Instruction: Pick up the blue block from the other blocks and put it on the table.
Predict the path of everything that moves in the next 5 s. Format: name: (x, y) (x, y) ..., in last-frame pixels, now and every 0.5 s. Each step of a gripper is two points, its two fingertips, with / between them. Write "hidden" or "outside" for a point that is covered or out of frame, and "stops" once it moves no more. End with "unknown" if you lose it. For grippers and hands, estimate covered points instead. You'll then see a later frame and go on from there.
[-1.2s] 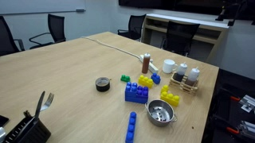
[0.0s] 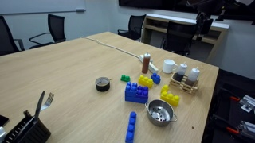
blue square block: (131, 89) (131, 89) (131, 89) (131, 89) (131, 89) (131, 89) (131, 89) (131, 89) (131, 88) (131, 87) (135, 84)
gripper: (197, 30)/(199, 39) (185, 36)/(191, 45) (178, 37)/(184, 46) (144, 56)/(148, 66) (133, 70)/(136, 80) (133, 75)/(136, 86) (134, 82)/(136, 92) (132, 85)/(134, 95) (129, 83)/(130, 89) (129, 83)/(130, 89) (129, 77)/(130, 84)

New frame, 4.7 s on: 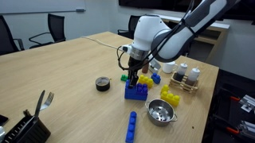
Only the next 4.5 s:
blue square block: (131, 87) (138, 83) (145, 79) (152, 77) (161, 86) (168, 98) (173, 126) (166, 140) (159, 141) (154, 141)
gripper: (129, 82)/(130, 89) (130, 75)/(131, 82) (136, 65)/(137, 71) (151, 72)/(153, 80) (160, 84)/(168, 95) (161, 85)/(170, 96) (167, 120)/(182, 134) outside outside (141, 137)/outside

